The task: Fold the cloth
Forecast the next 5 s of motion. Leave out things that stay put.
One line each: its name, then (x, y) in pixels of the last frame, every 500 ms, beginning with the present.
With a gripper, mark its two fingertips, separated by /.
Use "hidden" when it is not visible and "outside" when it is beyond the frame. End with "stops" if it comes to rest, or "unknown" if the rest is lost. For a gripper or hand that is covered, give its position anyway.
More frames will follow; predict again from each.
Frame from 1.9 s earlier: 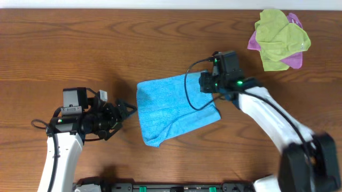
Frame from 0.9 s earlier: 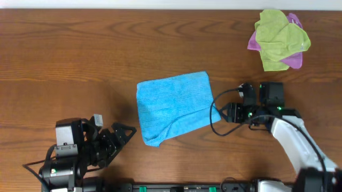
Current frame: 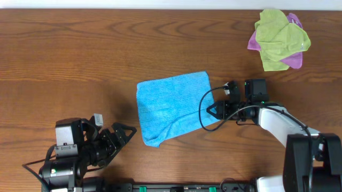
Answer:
blue cloth: (175, 107) (175, 107) (176, 108) (177, 110) (178, 113) (175, 121) (173, 126) (173, 126) (173, 126) (175, 121) (178, 112)
robot's left gripper: (122, 146)/(135, 130) (121, 146)/(135, 130) (121, 145)/(135, 130) (120, 142)/(134, 127) (119, 137)/(133, 123) (118, 136)/(132, 122) (117, 134)/(131, 120) (117, 132)/(131, 118) (116, 131)/(131, 118) (116, 128)/(130, 115) (116, 127)/(129, 114)
robot's right gripper: (208, 110)/(214, 111) (209, 113)/(214, 114) (213, 113)/(213, 113) (213, 123)/(213, 123) (212, 137)/(213, 136) (195, 149)/(195, 149) (192, 162)/(198, 154) (193, 134)/(199, 130) (192, 121)/(192, 121) (195, 110)/(195, 110) (186, 88)/(186, 88)

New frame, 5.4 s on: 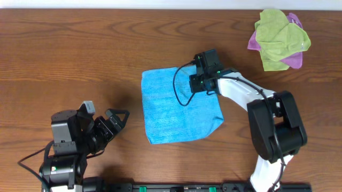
robot's left gripper: (115, 128)/(128, 113) (118, 131)/(130, 115) (121, 151)/(133, 133) (125, 151)/(136, 134) (133, 143)/(146, 128) (147, 134)/(159, 119) (150, 135)/(161, 121) (152, 136)/(160, 126) (153, 135)/(156, 131) (154, 134)/(154, 133) (158, 136)/(158, 136)
robot's right gripper: (195, 84)/(195, 84) (198, 86)/(213, 83) (225, 120)/(240, 123) (219, 122)/(232, 127) (218, 121)/(229, 129) (218, 121)/(229, 130) (218, 120)/(228, 130) (215, 118)/(224, 127) (217, 121)/(221, 126) (219, 125)/(219, 125) (221, 127)/(221, 127)

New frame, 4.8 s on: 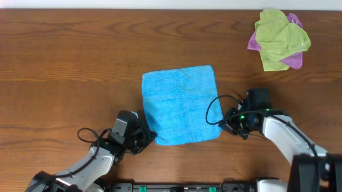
blue cloth: (182, 106) (185, 113) (185, 113) (185, 113) (186, 110) (186, 102) (185, 100) (185, 99) stops
robot's left gripper: (156, 135)/(156, 135) (160, 140)/(161, 139) (159, 148)/(159, 148) (158, 138)/(159, 138) (153, 126)/(153, 126) (153, 110)/(153, 110) (152, 96)/(152, 95) (149, 92)/(150, 92) (149, 89)/(150, 89) (141, 94)/(155, 81) (133, 92)/(147, 79)
robot's right gripper: (220, 125)/(220, 125) (222, 131)/(222, 131) (225, 137)/(225, 137) (225, 126)/(225, 126) (224, 112)/(224, 112) (225, 100)/(225, 100) (223, 91)/(223, 91) (220, 89)/(220, 89) (219, 88)/(219, 88) (216, 86)/(223, 90) (218, 88)/(224, 92)

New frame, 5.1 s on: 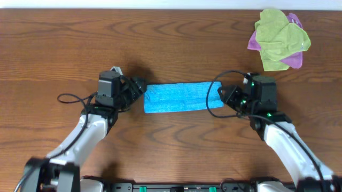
blue cloth: (183, 98) (183, 98) (183, 98) (183, 98) (183, 98) (183, 98) (183, 97) (182, 98) (180, 100) (175, 99) (171, 98)
robot's left gripper: (136, 91)/(145, 82) (157, 94)/(157, 93) (158, 91)/(158, 91) (152, 95)/(153, 95) (150, 97)/(151, 96) stops
robot's right gripper: (219, 91)/(224, 95) (218, 107)/(231, 118) (216, 101)/(230, 114) (212, 101)/(224, 114) (204, 95)/(216, 108) (207, 95)/(218, 106) (214, 94)/(223, 103) (216, 96)/(216, 96) (211, 97)/(211, 97) (196, 95)/(196, 95) (187, 93)/(187, 93)

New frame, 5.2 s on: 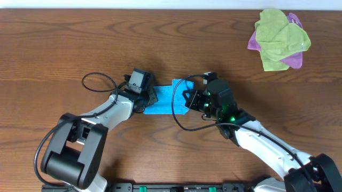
blue cloth: (169, 98) (166, 98) (159, 97) (155, 97) (153, 97) (149, 97) (144, 97) (141, 98) stops
robot's left gripper: (150, 98)/(151, 98) (149, 97)/(149, 97) (135, 89)/(135, 89) (128, 90)/(128, 90) (123, 91)/(123, 91) (116, 93)/(117, 93) (115, 93)/(115, 93) (112, 91)/(113, 91) (110, 90)/(111, 90) (108, 91)/(108, 91) (96, 100)/(120, 89)
robot's right gripper: (184, 93)/(184, 93) (180, 92)/(180, 92) (163, 88)/(163, 88) (151, 89)/(151, 89) (148, 90)/(148, 90) (141, 87)/(141, 87) (133, 91)/(133, 91) (129, 92)/(130, 92) (120, 95)/(130, 93) (132, 93)/(152, 90) (170, 88)/(193, 81)

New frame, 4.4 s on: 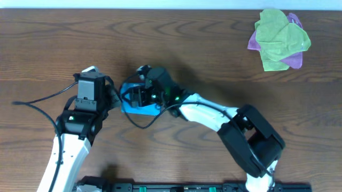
blue cloth: (141, 99) (141, 99) (141, 99) (141, 99) (141, 99) (141, 99) (141, 99) (141, 98) (141, 98) (142, 99) (122, 90)
robot's left gripper: (109, 92)/(109, 92) (99, 98)/(116, 90) (101, 101)/(124, 90) (109, 103)/(131, 92) (112, 114)/(131, 98) (121, 117)/(132, 101) (120, 117)/(129, 99) (123, 113)/(131, 95) (127, 107)/(132, 94) (132, 101)/(132, 101) (110, 86)/(110, 85)
robot's right gripper: (124, 95)/(142, 93) (162, 85)/(184, 80) (204, 104)/(232, 95) (236, 131)/(265, 131) (249, 124)/(279, 131) stops

